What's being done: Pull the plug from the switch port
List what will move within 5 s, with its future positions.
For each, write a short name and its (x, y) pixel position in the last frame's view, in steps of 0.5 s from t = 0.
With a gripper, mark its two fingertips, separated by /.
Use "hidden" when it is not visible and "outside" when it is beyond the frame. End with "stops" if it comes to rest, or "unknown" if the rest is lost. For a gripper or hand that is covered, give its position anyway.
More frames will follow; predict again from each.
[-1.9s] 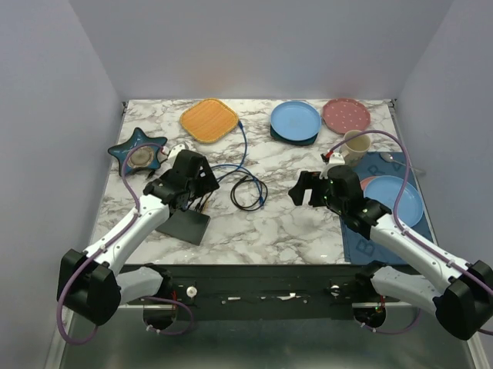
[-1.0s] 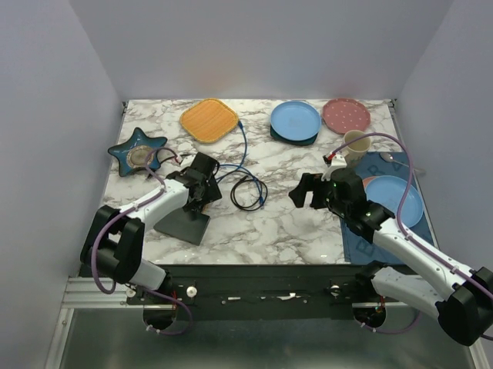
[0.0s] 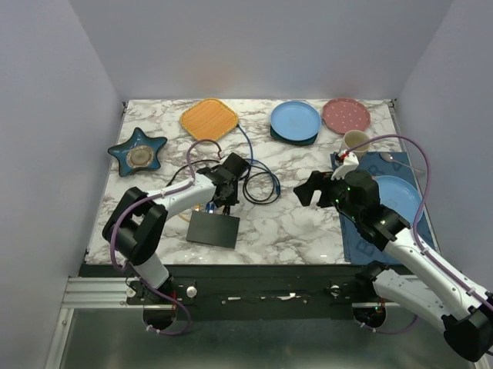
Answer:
black network switch: (213, 229) (225, 225) (230, 231) (230, 231) (230, 231) (230, 230) (234, 228) (241, 224) (246, 221) stops
yellow ethernet cable: (196, 210) (218, 198) (234, 194) (234, 194) (236, 194) (236, 194) (237, 193) (248, 198) (257, 202) stops
long coiled black cable: (255, 187) (268, 192) (288, 215) (288, 216) (288, 216) (288, 216) (288, 216) (297, 230) (303, 241) stops
short black cable: (206, 178) (232, 173) (258, 181) (255, 181) (255, 181) (255, 181) (255, 181) (274, 189) (290, 196) stops
blue ethernet cable: (237, 165) (248, 163) (258, 167) (258, 168) (258, 168) (258, 168) (258, 168) (282, 178) (302, 186) stops
blue ethernet cable: (247, 177) (267, 175) (282, 195) (282, 197) (282, 197) (282, 197) (283, 197) (299, 213) (313, 227) stops
robot's left gripper: (230, 203)/(231, 203) (242, 203)/(243, 203) (257, 214)/(257, 214) (241, 188)/(264, 200) (222, 225)/(222, 225) (214, 244)/(214, 244) (223, 244)/(223, 244) (223, 225)/(223, 225) (229, 197)/(229, 197) (239, 224)/(239, 224) (251, 257)/(251, 257)
robot's right gripper: (296, 188)/(318, 186) (301, 186)/(324, 184) (304, 184)/(327, 183) (302, 185)/(325, 184) (281, 182)/(292, 181) (259, 171)/(265, 171) (256, 187)/(261, 187) (266, 204)/(272, 203) (268, 207)/(274, 207) (257, 179)/(264, 179) (258, 183)/(265, 183)

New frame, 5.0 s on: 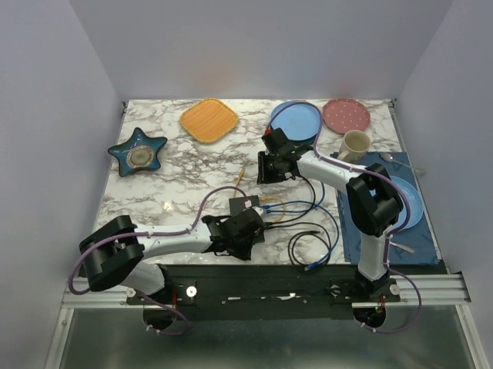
black network switch: (246, 221) (246, 216) (240, 195) (243, 171) (243, 171) (244, 168) (245, 167) (241, 166) stops
yellow ethernet cable: (260, 201) (260, 200) (260, 198) (253, 203) (253, 202) (242, 204) (239, 201) stops
long coiled black cable: (303, 242) (302, 242) (283, 242) (237, 235) (232, 234) (220, 234) (208, 233) (201, 232) stops
short black cable: (292, 197) (292, 196) (290, 198) (277, 206) (277, 208) (270, 211) (264, 214) (260, 214) stops
blue ethernet cable: (303, 187) (303, 186) (304, 191) (297, 206) (297, 211) (284, 218) (276, 221) (272, 223) stops
blue ethernet cable: (313, 228) (313, 228) (297, 232) (257, 238) (253, 236) (240, 237) (229, 235) (224, 234) stops
robot's left gripper: (251, 257)/(251, 257) (254, 245)/(254, 245) (239, 223)/(239, 223) (227, 194)/(227, 194) (218, 184)/(218, 184) (228, 187)/(228, 187) (223, 180)/(223, 180) (214, 180)/(214, 180) (211, 181)/(212, 181) (214, 160)/(229, 149) (239, 157)/(245, 152)
robot's right gripper: (258, 183)/(265, 183) (263, 193)/(270, 193) (262, 185)/(269, 185) (262, 180)/(269, 180) (277, 190)/(283, 191) (262, 200)/(267, 201) (264, 201)/(270, 202) (263, 177)/(267, 178) (275, 175)/(281, 177) (265, 174)/(284, 177) (258, 179)/(267, 182)

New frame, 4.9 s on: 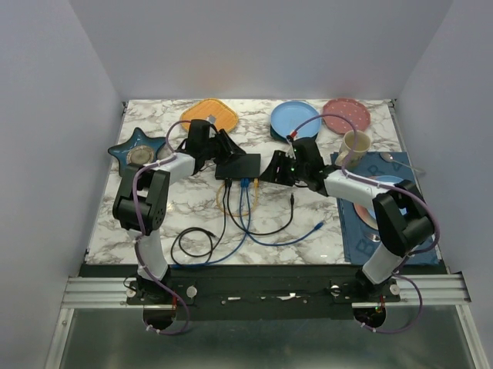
robot's left gripper: (238, 157)/(244, 152) (241, 165)/(245, 161) (241, 165)/(246, 161) (241, 165)/(245, 161) (241, 165)/(245, 161) (241, 165)/(246, 161) (241, 165)/(245, 161) (241, 165)/(245, 161) (241, 165)/(245, 161) (245, 176)/(249, 171) (248, 180)/(252, 176)
robot's right gripper: (260, 178)/(270, 180) (256, 184)/(264, 188) (255, 183)/(262, 188) (255, 178)/(259, 182) stops

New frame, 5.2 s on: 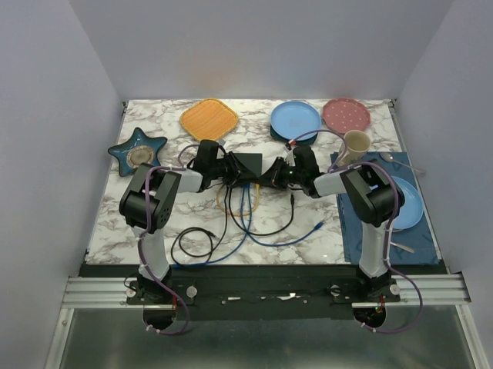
robot's left gripper: (250, 179)/(254, 174) (252, 180)/(256, 175) (252, 180)/(256, 175) (253, 182)/(257, 177) (254, 182)/(258, 177) (249, 175)/(254, 170) (241, 158)/(247, 153) (237, 160)/(243, 155) (232, 160)/(237, 155) stops
robot's right gripper: (257, 182)/(258, 183) (258, 185)/(260, 186) (258, 187)/(260, 188) (259, 190)/(261, 191) (259, 191)/(260, 191) (248, 204)/(258, 207) (267, 192)/(276, 196) (256, 183)/(261, 188) (255, 178)/(257, 182) (255, 177)/(258, 181) (255, 173)/(257, 177)

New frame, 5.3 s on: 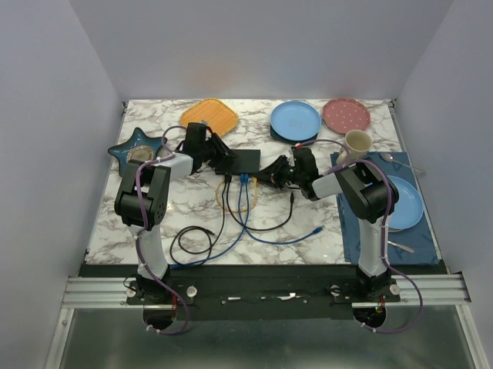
yellow ethernet cable: (236, 196) (236, 196) (236, 196) (236, 196) (236, 196) (242, 201) (258, 200) (282, 185) (292, 175) stops
robot's left gripper: (231, 161)/(237, 156) (231, 161)/(237, 156) (249, 170)/(254, 165) (251, 171)/(256, 166) (249, 176)/(254, 171) (251, 171)/(256, 166) (244, 166)/(251, 158) (240, 170)/(250, 159) (239, 176)/(250, 165) (263, 166)/(281, 171) (278, 173)/(296, 188)
robot's right gripper: (255, 175)/(256, 177) (256, 175)/(256, 176) (256, 176)/(256, 177) (256, 177)/(257, 178) (256, 177)/(257, 177) (258, 189)/(259, 189) (278, 171)/(279, 171) (311, 150)/(313, 151) (329, 136)/(330, 136) (309, 144)/(310, 144) (303, 148)/(304, 148)

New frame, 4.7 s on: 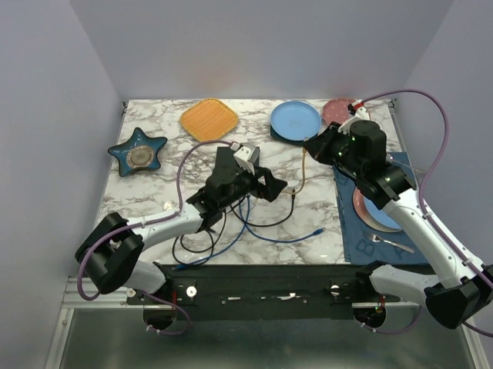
black network switch: (237, 159) (237, 159) (237, 159) (237, 159) (237, 159) (237, 159) (237, 159) (237, 159) (237, 159) (239, 160) (247, 163)
yellow ethernet cable: (290, 176) (291, 176) (285, 173) (321, 178) (253, 127) hidden (143, 169) (139, 163) (145, 167) (149, 166) (145, 160)
short black cable: (260, 207) (260, 207) (260, 207) (260, 207) (260, 207) (260, 207) (260, 207) (260, 207) (260, 207) (261, 207) (270, 209)
robot's left gripper: (268, 171)/(286, 181) (287, 171)/(305, 187) (305, 183)/(305, 183) (334, 182)/(334, 182) (265, 136)/(265, 136) (160, 117)/(160, 117) (132, 162)/(152, 147) (188, 150)/(206, 137) (203, 160)/(211, 154) (211, 166)/(211, 166) (225, 171)/(225, 171)
robot's right gripper: (306, 143)/(307, 143) (301, 150)/(302, 151) (298, 152)/(305, 154) (311, 145)/(331, 150) (314, 148)/(335, 153) (302, 158)/(322, 162) (295, 172)/(314, 176) (278, 175)/(293, 178) (268, 167)/(268, 167) (268, 167)/(268, 167) (271, 171)/(271, 171)

